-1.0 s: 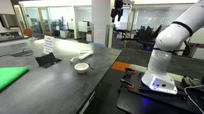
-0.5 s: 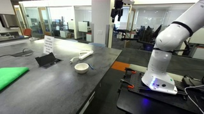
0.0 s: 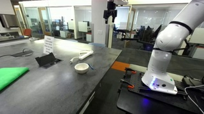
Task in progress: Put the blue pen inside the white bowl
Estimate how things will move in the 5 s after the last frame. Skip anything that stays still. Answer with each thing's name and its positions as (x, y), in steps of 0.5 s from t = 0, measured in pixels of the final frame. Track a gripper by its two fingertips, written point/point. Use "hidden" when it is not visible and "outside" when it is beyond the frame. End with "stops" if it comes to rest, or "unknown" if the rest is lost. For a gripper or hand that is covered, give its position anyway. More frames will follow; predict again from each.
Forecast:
blue pen: (91, 66) (91, 66) (91, 66) (91, 66) (91, 66) (91, 66) (91, 66) (91, 66) (91, 66) (91, 65) (89, 62)
gripper: (113, 22)/(107, 23) (98, 34)/(90, 34) (93, 46)/(85, 47) (95, 54)/(87, 56) (95, 57)/(88, 59) (94, 60)/(87, 62) (93, 61)/(86, 62) (92, 63)/(88, 64) (92, 64)/(89, 65) (90, 64)/(89, 64) (89, 56)/(88, 56)

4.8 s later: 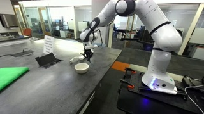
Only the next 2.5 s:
blue pen: (91, 62) (88, 62) (85, 62) (84, 63) (84, 67) (84, 68)
gripper: (89, 61)/(88, 61) (85, 53)/(84, 53) (82, 58)/(81, 58) (81, 63)/(80, 63) (81, 66)/(81, 67) (81, 63)/(77, 65)

